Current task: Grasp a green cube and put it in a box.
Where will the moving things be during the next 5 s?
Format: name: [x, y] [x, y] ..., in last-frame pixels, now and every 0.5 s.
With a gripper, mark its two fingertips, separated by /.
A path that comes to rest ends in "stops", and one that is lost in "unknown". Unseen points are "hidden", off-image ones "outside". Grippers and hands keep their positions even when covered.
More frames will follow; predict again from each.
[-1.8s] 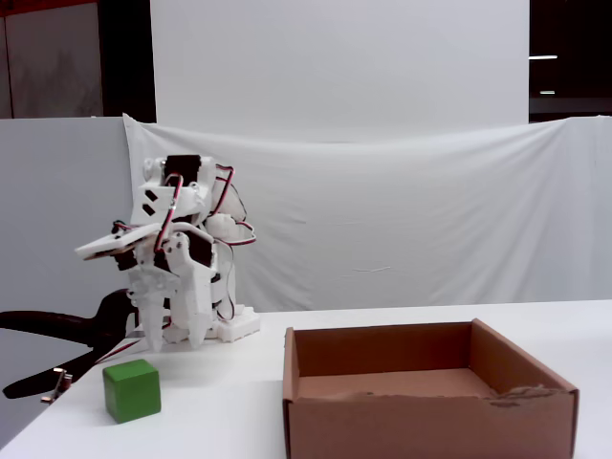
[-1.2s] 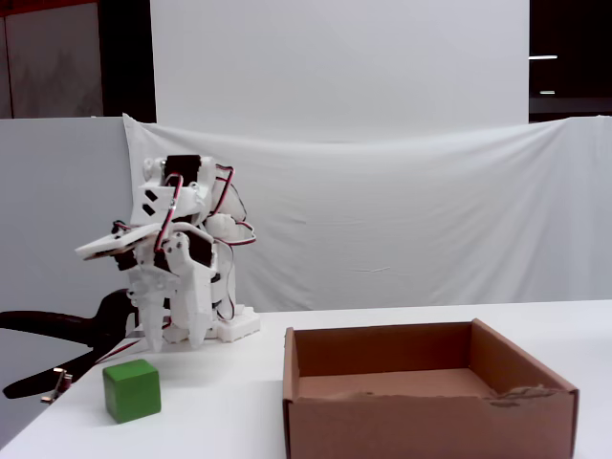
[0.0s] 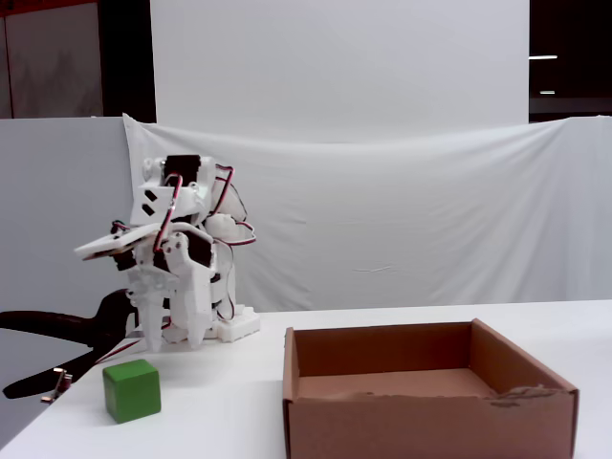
white robot gripper: [156, 350]/[195, 347] [154, 350]/[192, 347] [151, 339]/[195, 337] [116, 325]/[173, 324] [99, 331]/[171, 327] [86, 350]/[172, 341] [55, 364]/[149, 347] [67, 380]/[162, 356] [81, 398]/[174, 370] [98, 411]/[184, 382] [107, 414]/[179, 390]

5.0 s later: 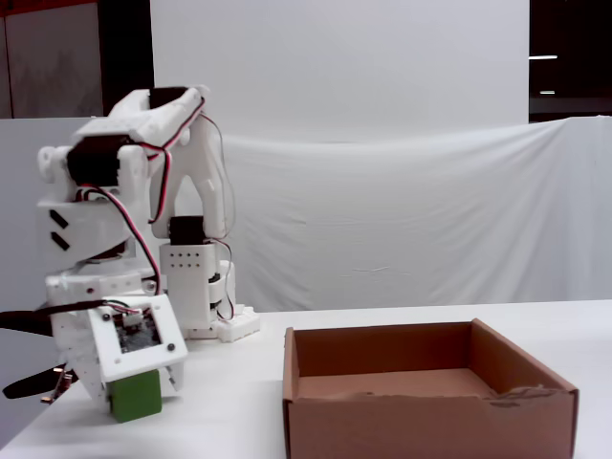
green cube: [133, 390] [132, 391] [154, 342] [234, 292] [293, 285] [316, 307] [330, 330] [344, 353] [351, 366] [353, 372] [349, 376]
white robot gripper: [107, 414]/[179, 390] [107, 417]/[161, 402] [130, 366]/[184, 358] [212, 316]/[261, 308] [270, 309]/[317, 300] [293, 332]/[338, 320] [309, 356]/[352, 339] [324, 379]/[366, 358] [332, 392]/[374, 369] [334, 398]/[376, 373] [324, 373]/[371, 354]

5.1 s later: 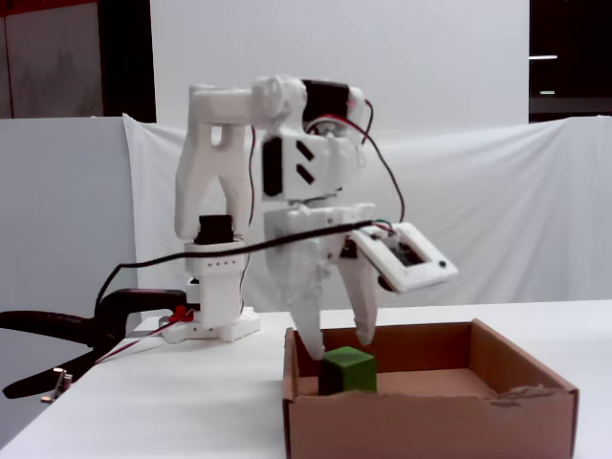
white robot gripper: [318, 359]/[367, 344] [198, 323]/[250, 315] [157, 328]/[202, 324] [152, 351]/[189, 347] stops

